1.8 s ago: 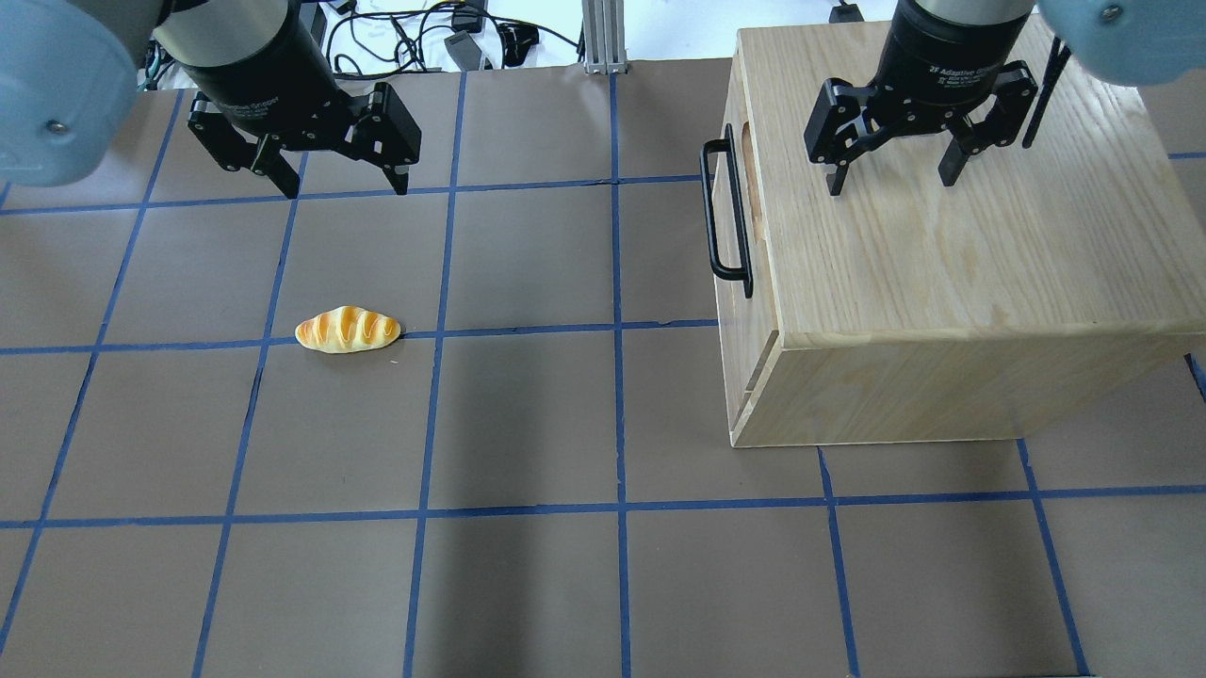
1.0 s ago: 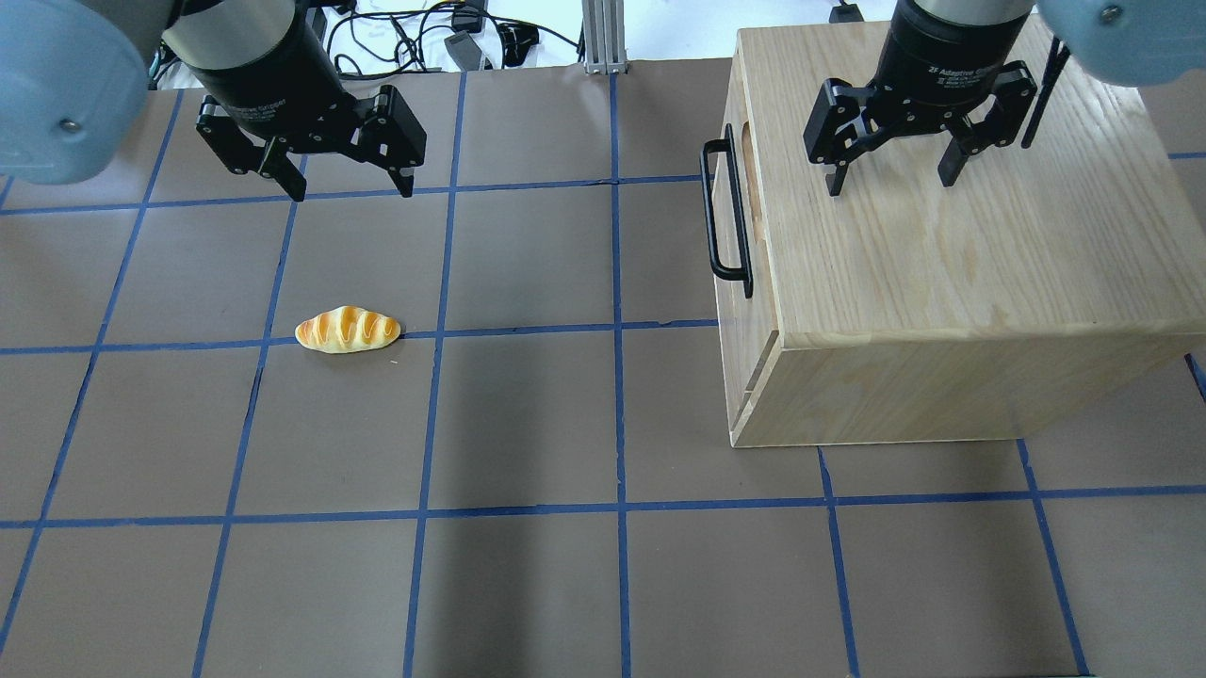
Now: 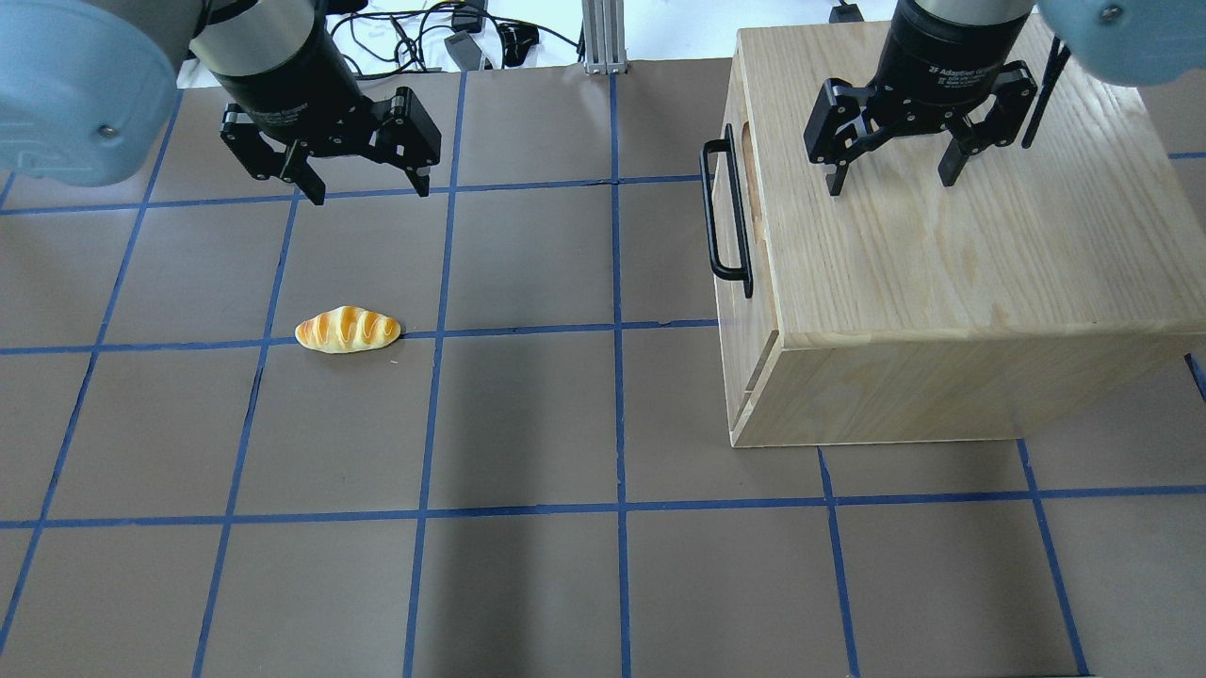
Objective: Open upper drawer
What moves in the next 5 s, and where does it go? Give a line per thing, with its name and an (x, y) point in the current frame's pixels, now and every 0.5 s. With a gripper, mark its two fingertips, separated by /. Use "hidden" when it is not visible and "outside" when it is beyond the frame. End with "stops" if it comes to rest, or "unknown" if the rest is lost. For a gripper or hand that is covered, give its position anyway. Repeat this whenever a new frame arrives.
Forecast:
robot's left gripper: (327, 197)/(423, 189) (452, 182)/(536, 158) (566, 188)/(647, 159) (616, 211)/(696, 187) (630, 222)/(711, 198) (637, 229)/(717, 204) (642, 235)/(721, 211) (640, 243)/(718, 220) (638, 245)/(716, 223) (630, 242)/(709, 222) (612, 241)/(691, 218)

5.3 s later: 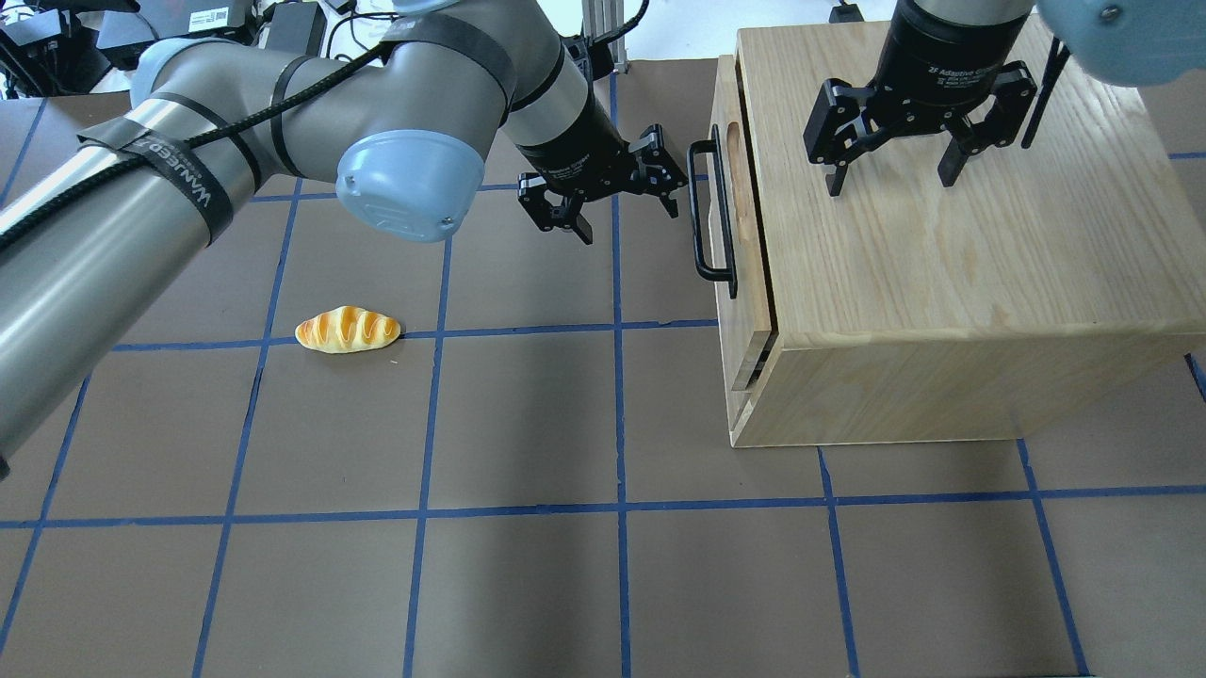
upper wooden drawer with black handle: (908, 220) (908, 220) (908, 220) (908, 220) (908, 220) (908, 220) (908, 220) (902, 221) (877, 222) (839, 223) (797, 224)
robot's left gripper: (594, 237)/(671, 213) (597, 237)/(674, 211) (611, 230)/(689, 200) (628, 242)/(705, 213) (631, 247)/(708, 220) (634, 252)/(711, 226) (631, 255)/(708, 230) (626, 258)/(703, 236) (603, 252)/(679, 233) (564, 253)/(638, 233) (517, 243)/(591, 222)

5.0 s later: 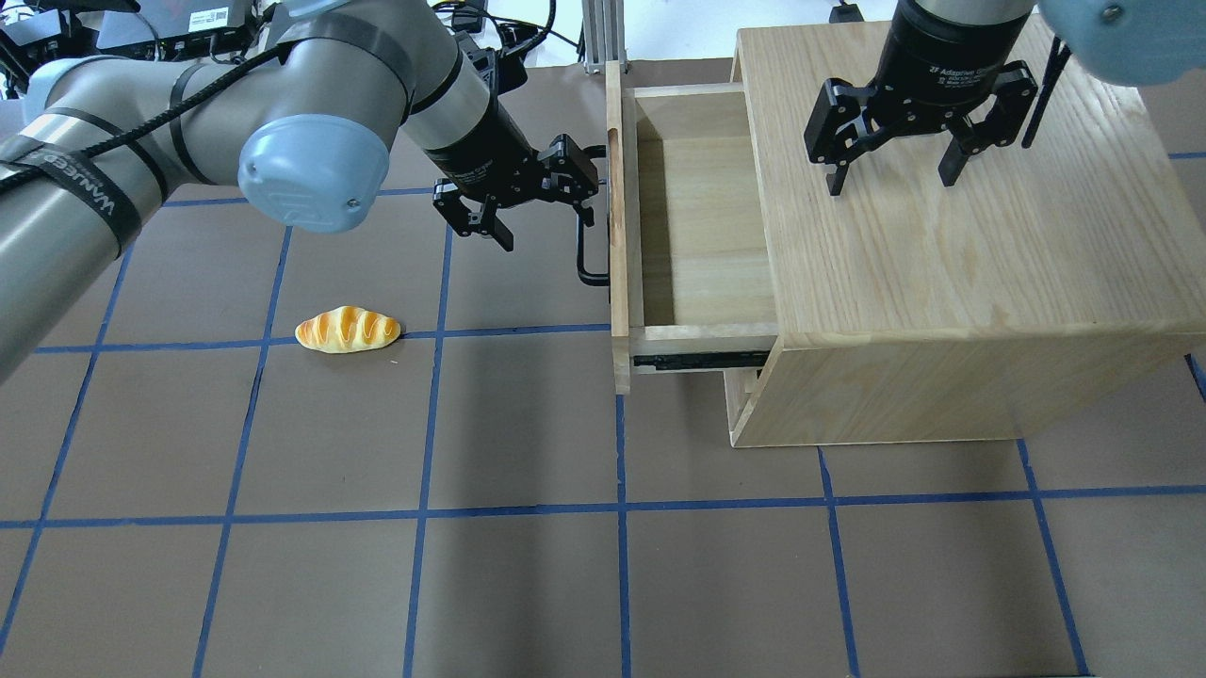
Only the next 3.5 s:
upper wooden drawer with black handle: (793, 224) (770, 224) (751, 225) (739, 226) stops
robot's left gripper: (514, 244)/(587, 222) (495, 255)/(568, 233) (469, 252)/(542, 229) (461, 251)/(533, 228) (434, 241)/(508, 216) (298, 209)/(389, 193) (206, 200)/(312, 197) (237, 182)/(343, 183)

